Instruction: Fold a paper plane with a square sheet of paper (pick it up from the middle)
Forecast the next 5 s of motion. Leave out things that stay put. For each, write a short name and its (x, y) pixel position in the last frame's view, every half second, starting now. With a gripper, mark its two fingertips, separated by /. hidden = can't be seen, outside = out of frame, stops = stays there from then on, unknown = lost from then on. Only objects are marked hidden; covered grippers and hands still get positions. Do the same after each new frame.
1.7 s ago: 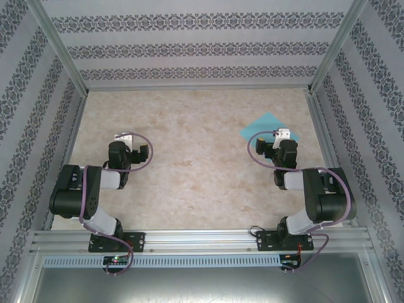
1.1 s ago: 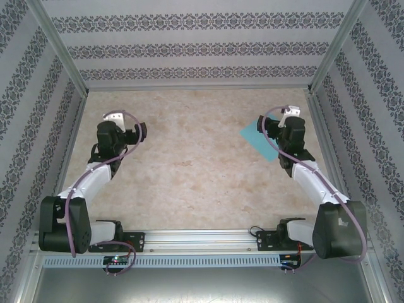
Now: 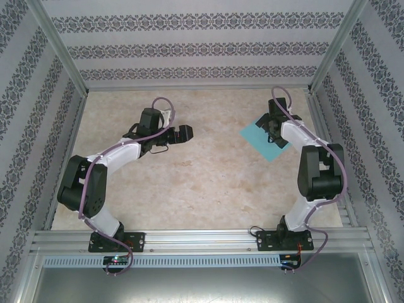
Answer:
light blue square paper: (270, 136) (270, 136) (270, 136) (269, 136) (253, 142) (234, 149) (215, 156) stops
robot's left gripper: (177, 135)/(193, 133) (177, 136)/(194, 134) (175, 136)/(192, 135) (174, 139)/(191, 139) (174, 140)/(191, 140) (165, 145)/(183, 145) (158, 153)/(177, 152) (158, 154)/(176, 153) (160, 155)/(178, 154) (160, 157)/(178, 155) (161, 160)/(179, 158)
robot's right gripper: (264, 125)/(279, 140) (261, 130)/(275, 144) (255, 129)/(269, 142) (252, 136)/(267, 148) (240, 139)/(256, 151) (221, 152)/(240, 158) (204, 169)/(225, 169) (203, 159)/(224, 161) (206, 155)/(225, 156) (205, 154)/(224, 155) (205, 154)/(222, 154)

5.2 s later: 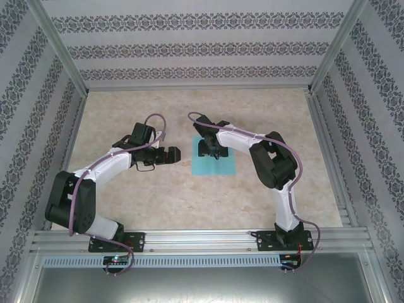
light blue square paper: (213, 155) (213, 156) (205, 152) (197, 149) (203, 160) (206, 161) (207, 163) (209, 164) (211, 164) stops
robot's left gripper: (161, 160)/(179, 158) (162, 159)/(180, 157) (158, 155)/(176, 153) (159, 149)/(174, 143) (180, 158)/(192, 153) (193, 161)/(201, 158) (200, 161)/(205, 159) (203, 163)/(207, 161) (205, 162)/(209, 160) (206, 161)/(210, 160) (207, 156)/(211, 155)
robot's right gripper: (206, 153)/(221, 154) (210, 153)/(217, 153) (202, 145)/(206, 145) (197, 149)/(200, 150) (204, 157)/(207, 158) (208, 159)/(211, 161) (210, 160)/(213, 162) (212, 161)/(216, 163) (215, 160)/(222, 162) (218, 161)/(224, 163) (219, 161)/(225, 162)

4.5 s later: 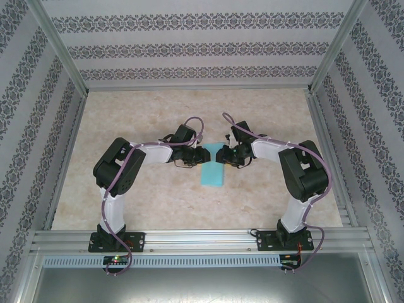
robot's left gripper: (206, 161)/(210, 160) (207, 156)/(211, 155) (202, 154)/(207, 153) (200, 154)/(205, 153) (200, 154)/(205, 153) (202, 157)/(206, 156) (206, 158)/(210, 157) (206, 158)/(210, 157) (207, 158)/(211, 157) (207, 157)/(211, 156) (207, 150)/(211, 150)

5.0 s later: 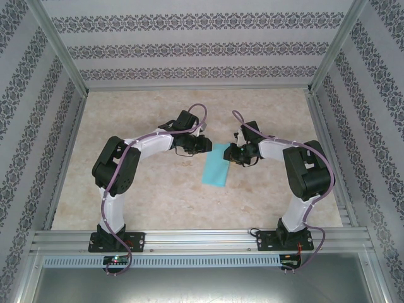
light blue square paper: (217, 165) (217, 165) (210, 161) (210, 163) (209, 165) stops
robot's left gripper: (207, 150)/(211, 150) (206, 150)/(210, 149) (193, 149)/(198, 148) (190, 151)/(195, 150) (191, 152)/(195, 151) (191, 152)/(195, 151) (190, 153)/(195, 152) stops
robot's right gripper: (225, 158)/(228, 159) (225, 158)/(228, 159) (216, 153)/(219, 155) (213, 152)/(216, 154) (214, 158)/(219, 159) (213, 159)/(219, 160) stops

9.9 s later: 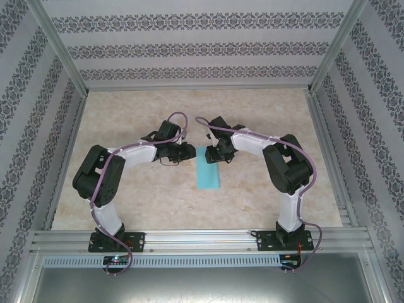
robot's left gripper: (191, 157)/(196, 155) (195, 161)/(200, 159) (200, 162)/(202, 162) (200, 164)/(202, 163) (202, 162)/(204, 162) stops
robot's right gripper: (210, 161)/(217, 159) (210, 161)/(218, 159) (210, 161)/(218, 159) (210, 161)/(218, 159) (215, 160)/(223, 158) (213, 166)/(216, 166) (215, 166)/(218, 166) (215, 163)/(216, 164) (218, 159)/(218, 159) (219, 154)/(219, 154) (220, 150)/(220, 150)

